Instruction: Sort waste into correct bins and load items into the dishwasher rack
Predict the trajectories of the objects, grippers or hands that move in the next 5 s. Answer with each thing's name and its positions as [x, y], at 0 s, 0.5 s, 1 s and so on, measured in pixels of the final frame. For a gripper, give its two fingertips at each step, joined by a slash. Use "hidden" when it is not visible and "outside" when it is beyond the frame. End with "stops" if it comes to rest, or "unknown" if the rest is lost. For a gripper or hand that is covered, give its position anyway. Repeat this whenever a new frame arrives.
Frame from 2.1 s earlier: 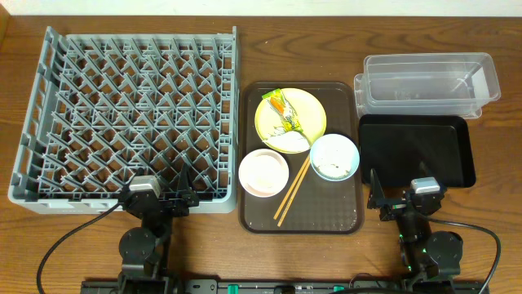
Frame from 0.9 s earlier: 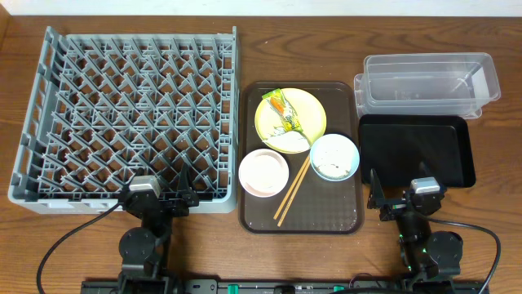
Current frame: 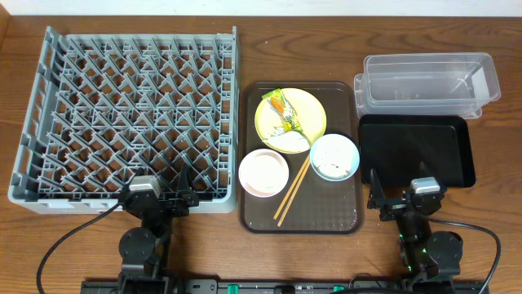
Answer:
crumpled white napkin: [287, 140] [287, 140] [287, 140] [287, 140] [287, 140] [287, 140] [287, 141] [285, 141] [338, 86] [369, 53] hidden
robot's left gripper: [142, 168]/[184, 165] [142, 168]/[184, 165] [142, 169]/[185, 166] [140, 180]/[183, 175] [140, 172]/[184, 168] [144, 174]/[188, 169] stops
robot's right gripper: [373, 171]/[418, 165] [373, 171]/[417, 165] [373, 170]/[417, 166] [371, 168]/[412, 166] [354, 151]/[393, 144] [334, 113]/[362, 104] [292, 137]/[310, 127] [295, 141]/[298, 140] [332, 85]/[332, 85] [396, 70]/[409, 69] [355, 76]/[392, 71]

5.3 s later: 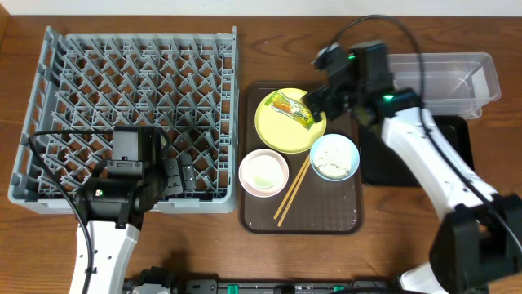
yellow-green snack wrapper: [291, 109] [291, 109] [318, 76] [345, 42] hidden hidden [423, 100] stops
robot's right gripper: [304, 99]/[336, 81] [289, 128]/[305, 116] [303, 122]/[303, 122] [355, 68]/[355, 68] [406, 72]/[422, 79] [376, 96]/[404, 102] [316, 149]/[335, 144] [303, 172]/[314, 168] [313, 170]/[317, 169] [316, 171]/[316, 171] [318, 158]/[318, 158]

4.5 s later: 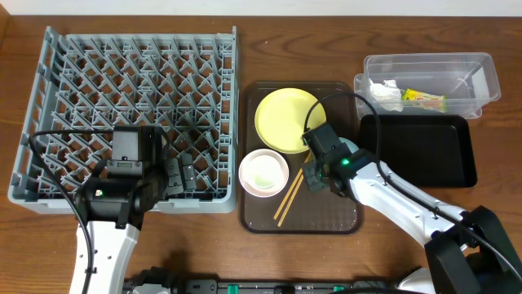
light blue bowl: [337, 158] hidden [399, 156] [404, 156] [398, 153] [411, 142] [429, 138] [433, 137] [433, 136] [426, 134] [392, 128]
leftover rice: hidden hidden [402, 164] [408, 164] [408, 165] [409, 163] [413, 158] stops
robot's right gripper: [316, 171]/[316, 171] [318, 158]/[318, 158] [371, 141]/[371, 141] [399, 145]/[399, 145] [396, 141]/[396, 141] [418, 133]/[418, 133] [443, 130]/[443, 130] [443, 130]/[443, 130] [446, 125]/[446, 125] [444, 123]/[444, 123] [399, 119]/[399, 119]

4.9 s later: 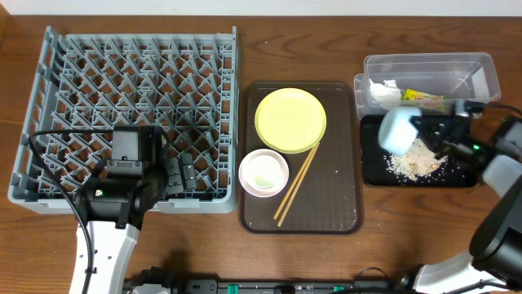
light blue bowl: [399, 130] [366, 120] [342, 110] [321, 101] [311, 106] [300, 113] [291, 117] stops
white cup: [263, 171] [263, 171] [263, 171] [263, 171] [263, 171] [263, 171] [265, 171] [267, 171] [270, 170] [295, 129] [293, 123]
robot's left gripper: [146, 172]/[189, 168] [146, 172]/[189, 168] [146, 171]/[189, 167] [146, 169]/[189, 165] [146, 169]/[189, 165] [146, 169]/[189, 165] [146, 169]/[189, 165] [146, 169]/[189, 165] [146, 169]/[189, 165] [165, 157]/[206, 153] [237, 127]/[256, 124]
robot's right gripper: [411, 119]/[411, 119] [374, 112]/[374, 112] [330, 104]/[330, 104] [308, 109]/[308, 109] [291, 118]/[291, 118] [278, 133]/[287, 126] [286, 140]/[296, 134] [274, 163]/[289, 157] [279, 167]/[279, 167] [306, 124]/[306, 124] [298, 118]/[298, 118]

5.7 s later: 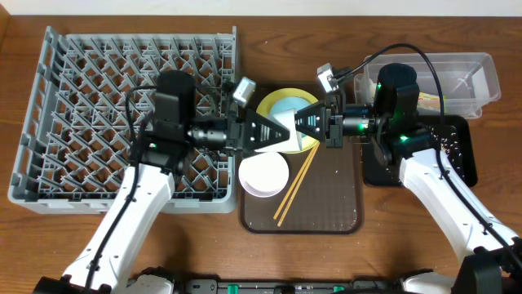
white cup: [278, 131] [277, 131] [275, 131] [266, 126] [234, 116] hidden [160, 155] [163, 158] hidden hidden [162, 158]
robot's left gripper: [282, 140]/[289, 137] [285, 135]/[291, 133] [284, 132]/[292, 130] [284, 126]/[290, 128] [237, 108]/[248, 108] [155, 146]/[178, 140] [140, 153]/[164, 147] [144, 164]/[177, 156] [135, 152]/[173, 144] [207, 140]/[244, 147] [265, 158]/[293, 173]
robot's right gripper: [285, 121]/[285, 121] [285, 121]/[285, 121] [281, 123]/[281, 123] [281, 125]/[283, 120] [304, 127]/[310, 125] [336, 147]/[347, 145] [346, 146]/[358, 144] [345, 147]/[359, 144] [344, 147]/[361, 144] [357, 143]/[377, 142] [372, 139]/[394, 140]

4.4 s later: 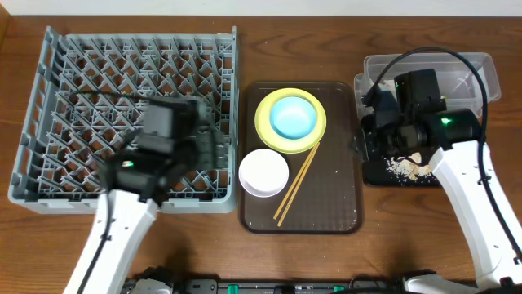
pale pink bowl: [263, 173] [263, 173] [263, 173] [263, 169] hidden [220, 89] [213, 73] [206, 57] [200, 48] [195, 53] [194, 65]
robot's left gripper: [188, 141]/[227, 145] [261, 152]/[290, 167] [275, 176]/[289, 184] [285, 179]/[286, 180] [290, 160]/[291, 161] [232, 81]/[233, 81] [218, 23]/[218, 23] [207, 34]/[207, 33] [196, 35]/[196, 35] [186, 41]/[186, 40] [167, 57]/[172, 42]
robot's right gripper: [351, 145]/[369, 143] [372, 139]/[394, 140] [372, 139]/[394, 140] [372, 140]/[394, 141] [373, 140]/[396, 142] stops

